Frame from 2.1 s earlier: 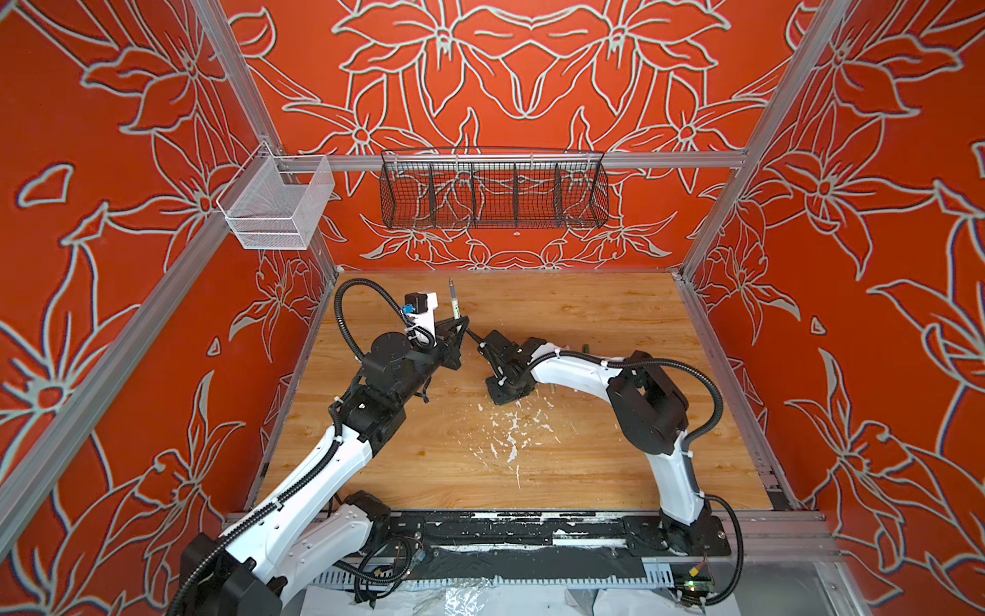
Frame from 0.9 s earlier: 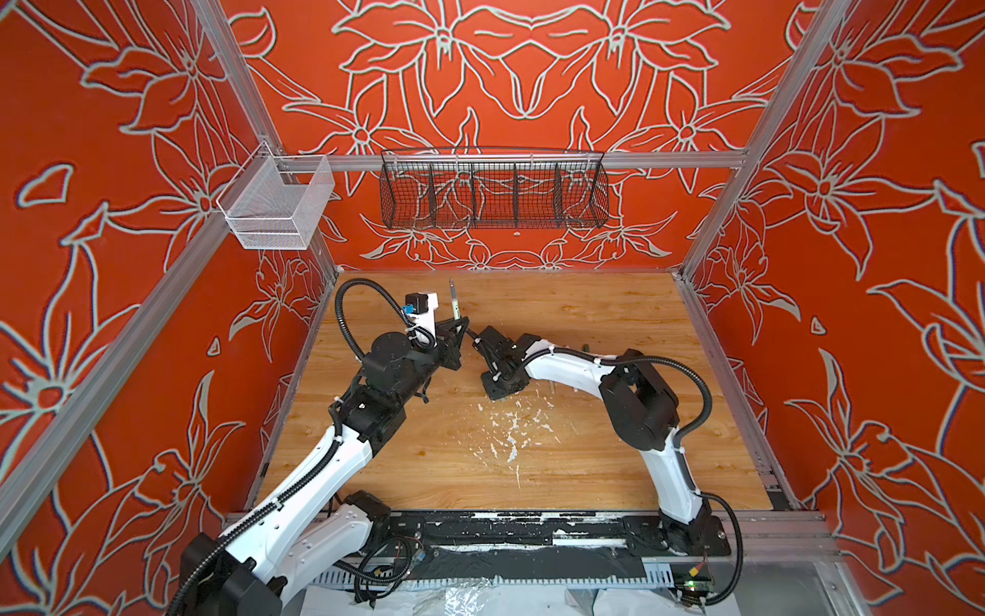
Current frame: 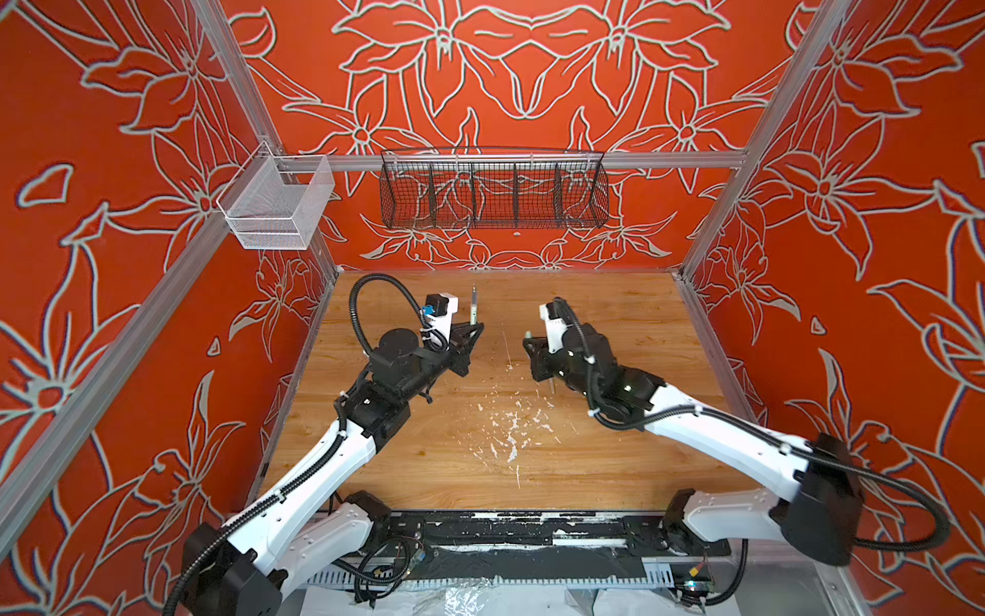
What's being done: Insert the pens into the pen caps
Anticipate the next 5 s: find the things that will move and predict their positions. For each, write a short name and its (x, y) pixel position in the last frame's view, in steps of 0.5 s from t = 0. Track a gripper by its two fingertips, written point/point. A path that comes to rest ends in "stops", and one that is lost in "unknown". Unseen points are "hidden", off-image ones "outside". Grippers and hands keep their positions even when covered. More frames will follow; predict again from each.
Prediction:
light green pen: (473, 311) (509, 339) (512, 340) (514, 342) (516, 343) (516, 339) (516, 330) (517, 321) (510, 328) stops
light green pen cap: (528, 337) (565, 299) (553, 301) (541, 303) (530, 306) (523, 314) (522, 309) (522, 301) (514, 309) stops
left gripper: (471, 323)/(482, 326) (503, 350)/(514, 356) (505, 351)/(516, 357) (507, 353)/(517, 359) (508, 354)/(519, 360) (509, 352)/(520, 359) (510, 343)/(521, 350) (512, 334)/(523, 340) (504, 339)/(515, 344) stops
right gripper: (525, 342)/(532, 340) (559, 302)/(566, 297) (547, 304)/(555, 299) (536, 306)/(543, 302) (525, 310)/(533, 305) (518, 317)/(526, 311) (522, 328)/(531, 319) (526, 337)/(540, 325) (540, 349)/(556, 336) (540, 333)/(559, 322) (535, 298)/(551, 290)

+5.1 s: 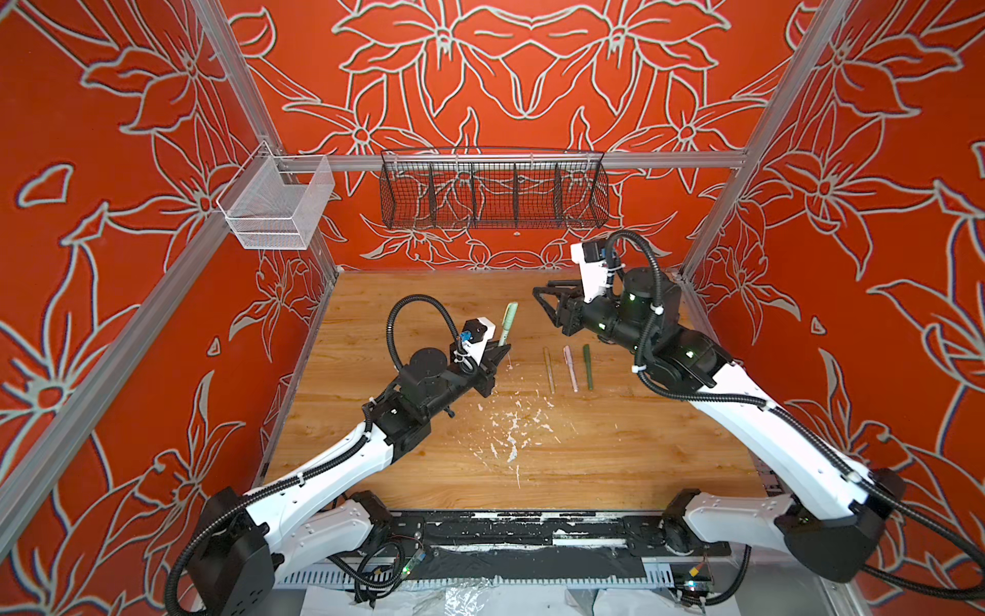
light green pen: (505, 333) (505, 334) (505, 335) (505, 335) (506, 331) (506, 327) (506, 325) (506, 325) (488, 295) (493, 312) (505, 351)
light green pen cap: (509, 314) (509, 316) (509, 317) (510, 318) (510, 315) (510, 312) (509, 312) (508, 314) (485, 278) (485, 282) hidden
left gripper: (499, 343)/(509, 346) (499, 343)/(509, 348) (499, 345)/(510, 350) (500, 346)/(511, 350) (501, 341)/(512, 346) (502, 338)/(512, 342) (502, 336)/(513, 340) (503, 337)/(514, 342) (490, 304)/(502, 309) (494, 320)/(506, 324) (502, 356)/(514, 358)
right gripper: (534, 291)/(549, 283) (512, 297)/(522, 290) (510, 302)/(517, 296) (508, 306)/(513, 299) (511, 301)/(516, 295) (512, 298)/(517, 293) (510, 299)/(516, 294) (508, 302)/(514, 297) (519, 324)/(534, 314) (555, 331)/(571, 321) (567, 343)/(581, 337)

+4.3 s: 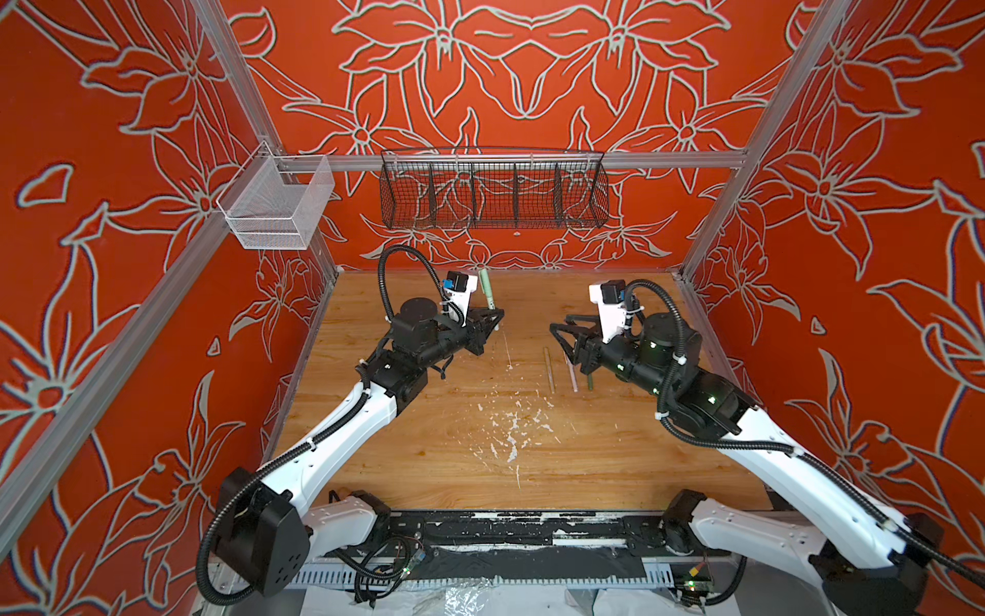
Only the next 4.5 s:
light green pen: (489, 299) (501, 338) (512, 377) stops
light green pen cap: (485, 282) hidden hidden hidden hidden hidden (517, 362) stops
left gripper: (491, 308)/(503, 313) (499, 344)/(511, 346) (508, 380)/(519, 380) (507, 381)/(519, 380) (501, 382)/(528, 379) (499, 375)/(528, 371) (498, 359)/(515, 356) (438, 367)/(459, 364) (403, 370)/(424, 367) (398, 364)/(416, 361)
right gripper: (551, 326)/(568, 316) (563, 339)/(578, 332) (576, 351)/(588, 348) (582, 350)/(593, 348) (588, 352)/(602, 350) (592, 354)/(607, 353) (595, 356)/(609, 356) (608, 363)/(618, 359) (612, 369)/(621, 365) (620, 364)/(630, 361)

